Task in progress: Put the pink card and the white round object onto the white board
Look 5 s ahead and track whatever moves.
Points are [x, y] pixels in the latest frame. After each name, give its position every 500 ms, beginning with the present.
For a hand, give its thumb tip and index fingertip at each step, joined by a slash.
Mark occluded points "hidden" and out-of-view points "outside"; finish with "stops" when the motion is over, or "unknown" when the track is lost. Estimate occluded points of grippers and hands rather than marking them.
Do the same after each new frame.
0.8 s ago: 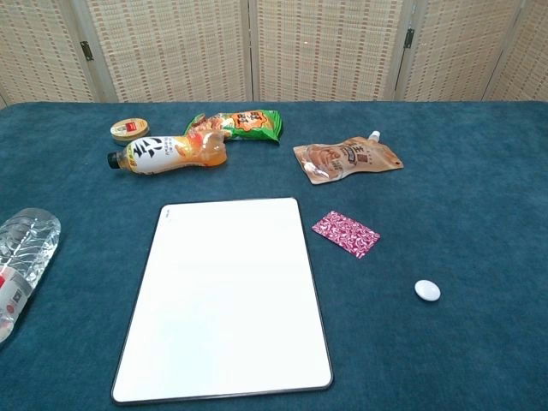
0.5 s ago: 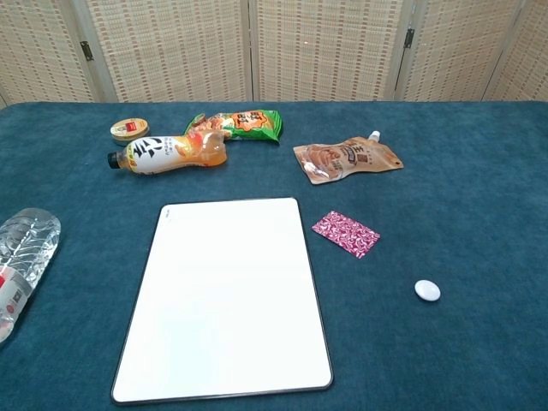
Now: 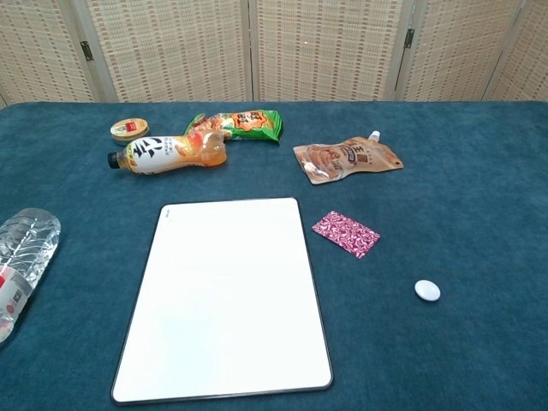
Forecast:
pink patterned card: [346, 234] [346, 234] [346, 234] [346, 234] [345, 233] [343, 232] [342, 227] [335, 219] [286, 221] [261, 236] [259, 241]
silver and black robot hand: outside [514, 200]/[451, 131] [412, 223]/[357, 177] [384, 247]/[331, 209] [375, 249]/[323, 214] [366, 250]/[317, 218] [362, 246]/[314, 214] [354, 239]/[306, 205] [310, 242]/[256, 205] [325, 232]/[263, 183] [397, 250]/[337, 203]

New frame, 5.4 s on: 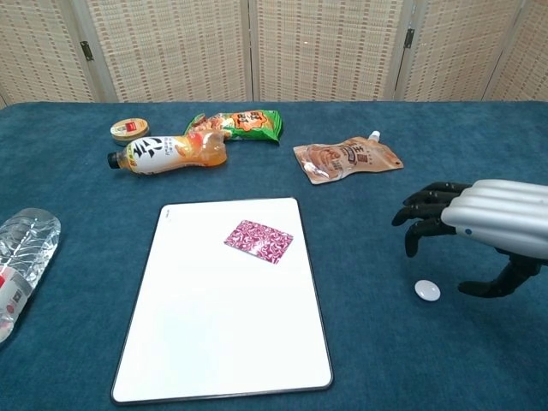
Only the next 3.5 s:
white round magnet: [427, 290] [427, 290] [427, 290] [427, 289] [414, 277] [324, 234] [270, 229] [261, 238]
silver and black robot hand: [461, 287]/[411, 254] [456, 303]/[413, 275] [445, 304]/[411, 281] [438, 302]/[413, 284] [423, 289]/[401, 272] [331, 245]/[312, 230] [278, 237]/[259, 225] [283, 225]/[251, 203]

